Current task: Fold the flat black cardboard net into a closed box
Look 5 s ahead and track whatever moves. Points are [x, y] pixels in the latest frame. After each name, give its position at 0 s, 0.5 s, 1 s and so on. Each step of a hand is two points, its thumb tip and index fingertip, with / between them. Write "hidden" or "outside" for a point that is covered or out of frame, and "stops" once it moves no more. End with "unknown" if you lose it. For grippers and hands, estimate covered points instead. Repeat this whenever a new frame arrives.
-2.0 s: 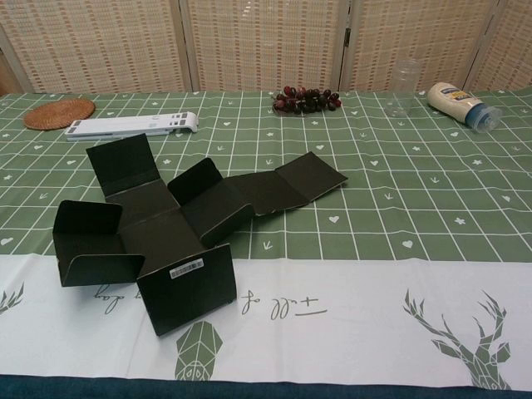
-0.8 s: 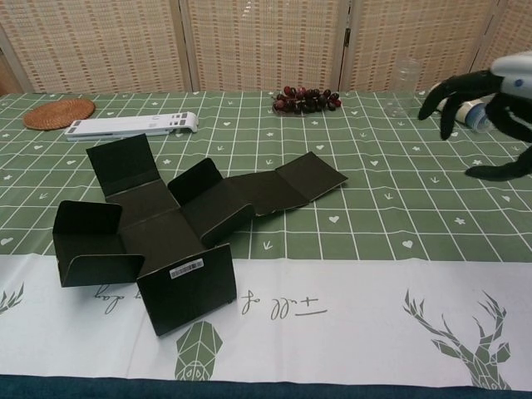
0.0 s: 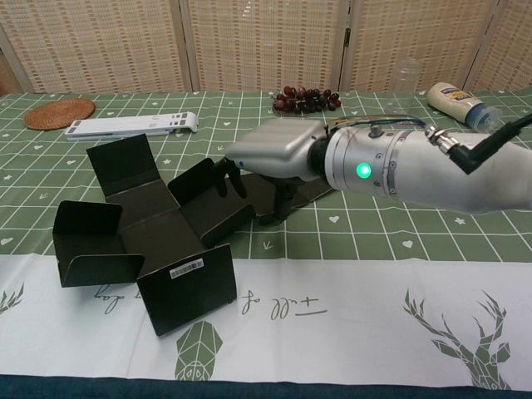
black cardboard box: [176, 226] [176, 226] [194, 230] [239, 252] [239, 252] [239, 252] [238, 252] [237, 252] [238, 245] [251, 214] [247, 215]
left robot hand: outside outside outside outside outside outside outside outside outside [5, 198]/[45, 129] [76, 219]/[124, 136]
right robot hand: [260, 221]/[223, 195] [248, 228]/[239, 214] [264, 226]/[258, 213] [319, 239]/[294, 217] [354, 232]/[283, 167] [360, 242]/[289, 187] [354, 244]/[283, 193] [351, 243]/[279, 197] [346, 236]/[284, 193] [353, 215]/[299, 165] [348, 218]/[294, 166]

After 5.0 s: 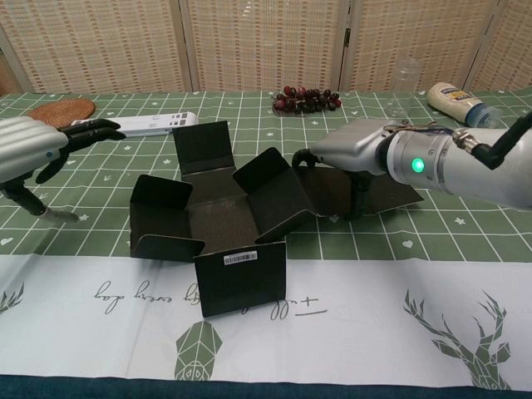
black cardboard box: [247, 215] [240, 216] [233, 219] [230, 225] [228, 232] [222, 237] [215, 239] [204, 238] [196, 236] [194, 234] [193, 226]
left robot hand: [76, 219]/[124, 136] [117, 226]/[155, 144] [136, 229]/[164, 139] [153, 237]/[172, 147] [159, 249]/[180, 166] [159, 259]/[185, 182] [159, 266]/[187, 191] [158, 270]/[186, 196] [159, 270]/[185, 199] [161, 271]/[187, 201] [158, 266]/[184, 196]
right robot hand: [348, 218]/[294, 166] [341, 219]/[288, 165] [323, 209]/[263, 162] [308, 200]/[238, 162] [299, 198]/[219, 169] [293, 197]/[208, 175] [284, 195]/[196, 179] [276, 195]/[184, 182] [266, 192]/[187, 183] [254, 187]/[208, 183] [250, 180]/[198, 162]

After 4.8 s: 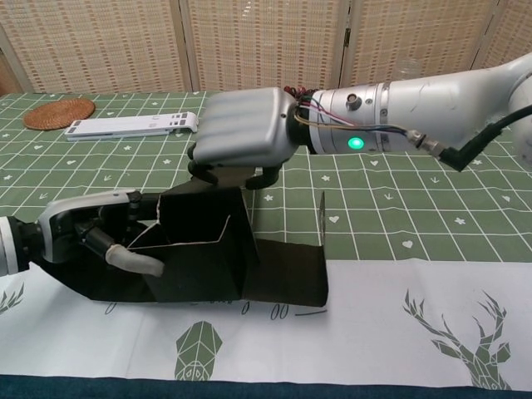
black cardboard box: [192, 230] [194, 219] [170, 209] [156, 173] [143, 139] [136, 114] [136, 134] [150, 172] [166, 197] [175, 206] [179, 210]
left robot hand: [161, 269]/[186, 199] [153, 262]/[181, 191] [133, 227]/[160, 168] [120, 178]/[145, 136] [107, 129]/[131, 104] [101, 93]/[125, 79] [99, 118]/[125, 99] [119, 176]/[147, 134] [144, 222]/[171, 165] [153, 242]/[180, 181] [153, 249]/[182, 184]
right robot hand: [248, 185]/[215, 182] [253, 173]/[171, 132] [293, 141]/[221, 72] [313, 172]/[246, 89] [323, 197]/[260, 98] [283, 198]/[224, 77] [249, 180]/[186, 41] [244, 186]/[172, 64] [235, 214]/[155, 120] [225, 226]/[145, 158] [219, 234]/[153, 188]

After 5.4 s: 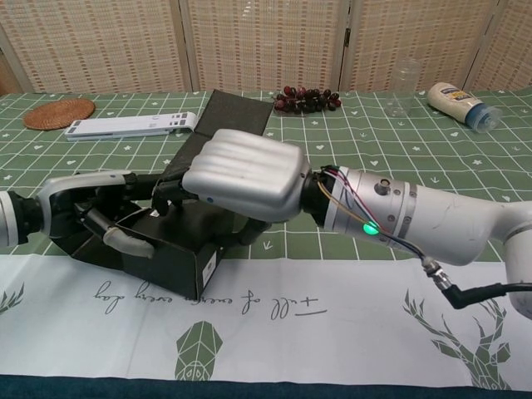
black cardboard box: [180, 212] [184, 212] [186, 214] [186, 214] [186, 210] [189, 205] [191, 199] [192, 201] [174, 204] [163, 204] [163, 204]
left robot hand: [152, 252]/[183, 185] [154, 254]/[185, 187] [155, 254]/[186, 187] [157, 252]/[187, 185] [159, 250]/[189, 183] [163, 248]/[188, 180] [157, 241]/[182, 169] [142, 227]/[170, 159] [123, 215]/[151, 149] [111, 200]/[138, 136] [107, 195]/[135, 130]
right robot hand: [216, 241]/[161, 213] [219, 245]/[175, 225] [217, 248]/[183, 235] [214, 250]/[188, 242] [214, 247]/[192, 239] [228, 232]/[188, 213] [264, 214]/[205, 171] [280, 206]/[229, 159] [260, 197]/[215, 155] [264, 222]/[231, 157] [245, 254]/[234, 172]

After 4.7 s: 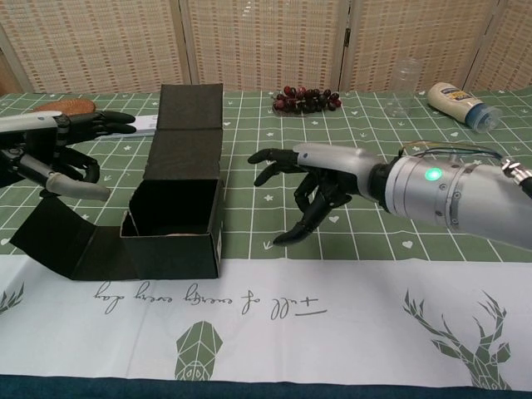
black cardboard box: [163, 204] [163, 204] [160, 202] [202, 153] [212, 114] [200, 126] [194, 150] [204, 169] [214, 186] [218, 197] [219, 199]
left robot hand: [109, 194]/[135, 130] [106, 195]/[135, 131] [98, 190]/[127, 126] [68, 152]/[76, 78] [74, 153]/[66, 74] [94, 150]/[85, 63] [125, 147]/[130, 57] [144, 180]/[171, 117] [165, 213]/[192, 168] [170, 238]/[199, 196] [176, 251]/[201, 218]
right robot hand: [275, 243]/[249, 160] [224, 261]/[224, 180] [197, 260]/[209, 179] [227, 199]/[248, 143] [241, 156]/[267, 122] [227, 174]/[256, 135] [215, 198]/[243, 145] [224, 217]/[244, 157] [234, 237]/[248, 173] [242, 252]/[249, 182] [244, 257]/[251, 185]

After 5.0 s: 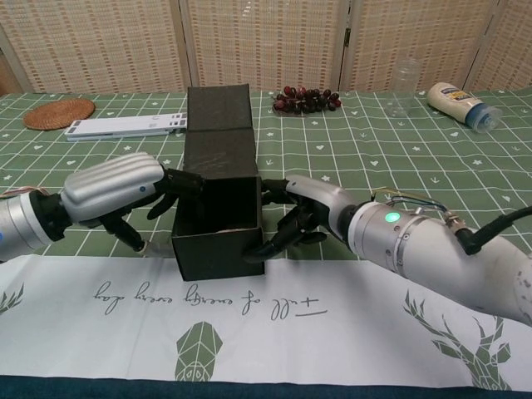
black cardboard box: [219, 199] [220, 202] [219, 196] [231, 180] [223, 186] [221, 190] [221, 190] [221, 190] [224, 187] [228, 172] [232, 177]
left robot hand: [176, 251]/[201, 218] [176, 260]/[209, 226] [175, 251]/[194, 213] [159, 221]/[192, 146] [142, 189]/[163, 107] [133, 197]/[143, 123] [152, 222]/[160, 157] [176, 241]/[183, 174] [193, 237]/[193, 177] [194, 223]/[193, 162] [202, 220]/[199, 156]
right robot hand: [244, 257]/[251, 185] [245, 259]/[252, 186] [244, 253]/[252, 182] [251, 235]/[262, 170] [245, 242]/[256, 169] [270, 232]/[271, 157] [308, 143]/[312, 70] [332, 125]/[337, 54] [344, 135]/[347, 66] [323, 157]/[331, 94] [273, 153]/[290, 96]

